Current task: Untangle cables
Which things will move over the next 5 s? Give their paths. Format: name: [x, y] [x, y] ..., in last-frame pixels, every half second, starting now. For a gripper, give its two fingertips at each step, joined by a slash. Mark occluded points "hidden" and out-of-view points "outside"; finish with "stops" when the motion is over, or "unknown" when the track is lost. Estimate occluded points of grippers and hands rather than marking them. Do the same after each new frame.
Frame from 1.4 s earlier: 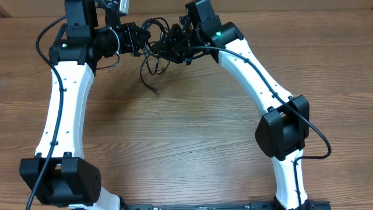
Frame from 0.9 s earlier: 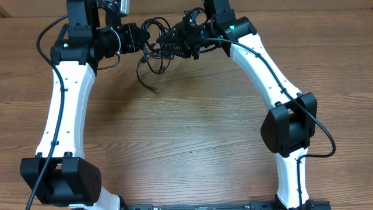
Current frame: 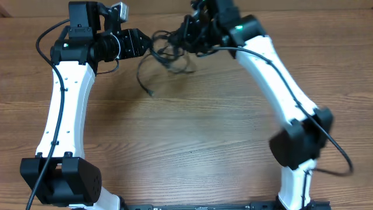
tangled black cables: [164, 57] [173, 66] [182, 75] [191, 84] [192, 85] [192, 86] [192, 87] [191, 89] [191, 92] [180, 83] [166, 67]
robot's left gripper: [138, 45]/[151, 42] [141, 42]/[160, 40] [153, 60]/[166, 59] [170, 55]/[181, 52] [176, 71]/[183, 66] [172, 74]/[183, 75] [173, 83]/[180, 88] [168, 80]/[172, 91] [191, 75]/[193, 91] [174, 75]/[174, 75] [161, 45]/[161, 45]
robot's right gripper: [172, 40]/[172, 40] [182, 52]/[182, 52] [182, 46]/[182, 46] [184, 48]/[184, 48] [185, 49]/[185, 49] [185, 49]/[185, 49] [186, 49]/[186, 49] [189, 49]/[189, 49] [189, 49]/[189, 49] [249, 34]/[249, 34] [230, 34]/[245, 41]

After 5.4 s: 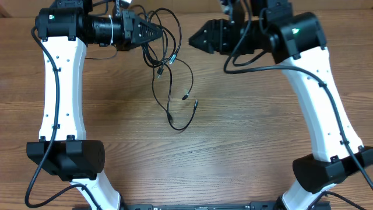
tangled black cables: [166, 57] [170, 56] [178, 58] [192, 64] [200, 69] [200, 70] [201, 70] [202, 71] [203, 71] [197, 74] [190, 77]
robot's left gripper: [161, 33]/[161, 32] [162, 27]/[162, 27] [164, 29]/[164, 29] [161, 47]/[164, 44] [159, 57]/[169, 56] [185, 51]/[195, 52] [188, 53]/[198, 53] [189, 57]/[197, 57] [193, 64]/[199, 64] [192, 64]/[192, 64] [186, 45]/[186, 45]
robot's right gripper: [190, 42]/[205, 44] [170, 47]/[184, 53] [190, 51]/[200, 56] [216, 56]/[216, 56] [225, 58]/[230, 60] [230, 55]/[240, 59] [228, 54]/[242, 60] [226, 50]/[247, 59] [227, 47]/[254, 56] stops

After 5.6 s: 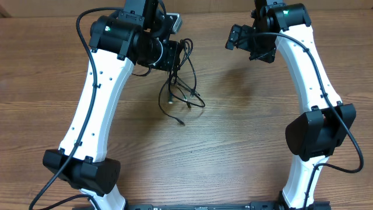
tangled black cables: [181, 80] [180, 81] [179, 81] [178, 80] [178, 79] [177, 79] [177, 78] [186, 75] [178, 65] [180, 73] [181, 80]
robot's left gripper: [178, 62]/[178, 62] [178, 64]/[178, 64] [176, 64]/[177, 64] [175, 66]/[175, 66] [174, 59]/[175, 59] [173, 59]/[173, 59] [174, 57]/[174, 57] [182, 55]/[182, 55] [177, 49]/[177, 49] [181, 50]/[181, 50] [183, 51]/[183, 51]
robot's right gripper: [228, 47]/[254, 56] [228, 47]/[254, 56] [228, 47]/[254, 56] [228, 47]/[254, 56] [228, 47]/[254, 56] [228, 47]/[254, 56] [228, 47]/[254, 56] [221, 48]/[242, 54] [204, 34]/[215, 37] [198, 38]/[208, 43] [188, 54]/[196, 59]

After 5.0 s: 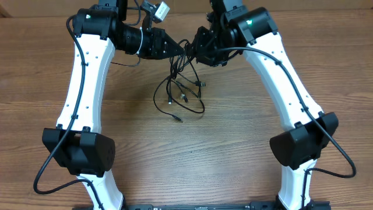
tangled black cables: [181, 80] [186, 70] [191, 59] [223, 86] [206, 91] [206, 94] [207, 94] [207, 93] [190, 85] [173, 78] [167, 78]
robot's left gripper: [183, 51]/[183, 51] [175, 49]/[175, 49] [131, 54]/[131, 54] [157, 48]/[170, 50] [189, 56]/[198, 66] [192, 59]/[199, 70] [193, 74]/[200, 83] [194, 69]/[194, 69] [160, 20]/[160, 20] [156, 12]/[156, 12] [163, 8]/[163, 8]
robot's right gripper: [188, 54]/[196, 59] [203, 64]/[204, 64] [221, 58]/[221, 58] [218, 62]/[218, 62] [214, 65]/[214, 65] [214, 66]/[214, 66] [215, 67]/[215, 67] [217, 65]/[217, 65] [227, 69]/[227, 69] [205, 63]/[222, 65] [192, 53]/[202, 56]

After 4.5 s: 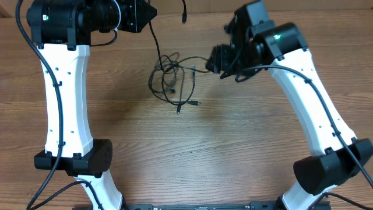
tangled black cables: [173, 78] [167, 78] [173, 83] [172, 85] [165, 87] [159, 88] [157, 90] [159, 92] [163, 93] [179, 93] [183, 93]
robot's left gripper: [156, 12]/[156, 12] [163, 8]/[163, 8] [158, 9]/[158, 9] [159, 17]/[159, 17] [154, 26]/[154, 26] [144, 22]/[144, 22] [151, 23]/[151, 23] [152, 21]/[152, 21] [152, 22]/[152, 22] [131, 29]/[144, 27] [129, 44]/[151, 38]
robot's right gripper: [205, 63]/[222, 65] [192, 53]/[202, 56] [187, 67]/[197, 70] [179, 76]/[195, 76] [179, 75]/[194, 76] [180, 77]/[196, 78] [175, 72]/[189, 75] [160, 71]/[172, 80] [167, 84]/[168, 85] [196, 71]/[196, 71] [202, 60]/[202, 60]

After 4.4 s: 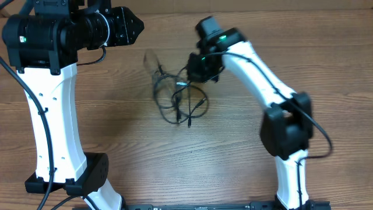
tangled black cables: [178, 93] [182, 93] [186, 92] [189, 92] [191, 92] stops
robot's left gripper: [134, 28]/[143, 26] [128, 42]/[150, 36] [144, 47]/[163, 42] [167, 57]/[182, 56] [173, 65]/[184, 65] [182, 69]/[185, 69] [181, 66]/[188, 65] [183, 67]/[192, 66] [185, 68]/[192, 67] [187, 69]/[195, 69] [188, 69]/[196, 69]
robot's right gripper: [190, 78]/[190, 78] [202, 59]/[202, 59] [202, 59]/[202, 59] [200, 61]/[200, 61] [201, 59]/[201, 59] [207, 54]/[207, 54] [207, 54]/[207, 54] stops

